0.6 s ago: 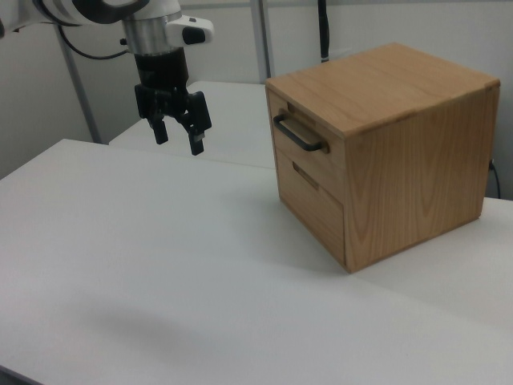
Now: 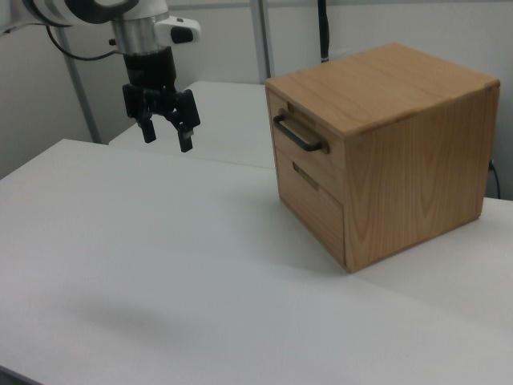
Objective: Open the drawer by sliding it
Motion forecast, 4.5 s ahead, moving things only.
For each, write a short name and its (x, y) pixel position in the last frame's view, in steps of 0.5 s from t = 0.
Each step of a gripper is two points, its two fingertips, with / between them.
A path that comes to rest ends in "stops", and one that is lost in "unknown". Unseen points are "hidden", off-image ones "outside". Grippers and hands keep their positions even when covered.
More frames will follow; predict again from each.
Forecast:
wooden drawer with black handle: (309, 144) (309, 144) (309, 144) (309, 144) (303, 148) (287, 155) (272, 162) (263, 166) (258, 169) (253, 171)
black robot gripper: (150, 140)/(187, 150) (175, 140)/(218, 137) (205, 140)/(249, 126) (250, 142)/(281, 123) (263, 146)/(283, 128) (232, 153)/(246, 141) (202, 160)/(210, 154) (167, 158)/(181, 157) (130, 152)/(156, 155) (95, 146)/(134, 152)

